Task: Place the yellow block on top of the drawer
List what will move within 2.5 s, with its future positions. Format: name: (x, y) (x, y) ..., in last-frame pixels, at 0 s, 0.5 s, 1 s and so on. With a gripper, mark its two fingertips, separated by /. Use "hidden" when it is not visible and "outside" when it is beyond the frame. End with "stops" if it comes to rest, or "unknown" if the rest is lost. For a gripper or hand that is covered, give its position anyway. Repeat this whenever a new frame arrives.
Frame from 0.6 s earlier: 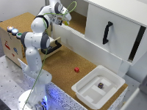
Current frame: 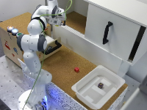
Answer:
yellow block: (57, 24) (47, 24) hidden hidden hidden hidden
gripper: (59, 21)/(56, 21) (48, 21)/(45, 21) (38, 21)/(35, 22) (35, 23)/(33, 24) (36, 24)/(33, 25) (39, 23)/(33, 25)

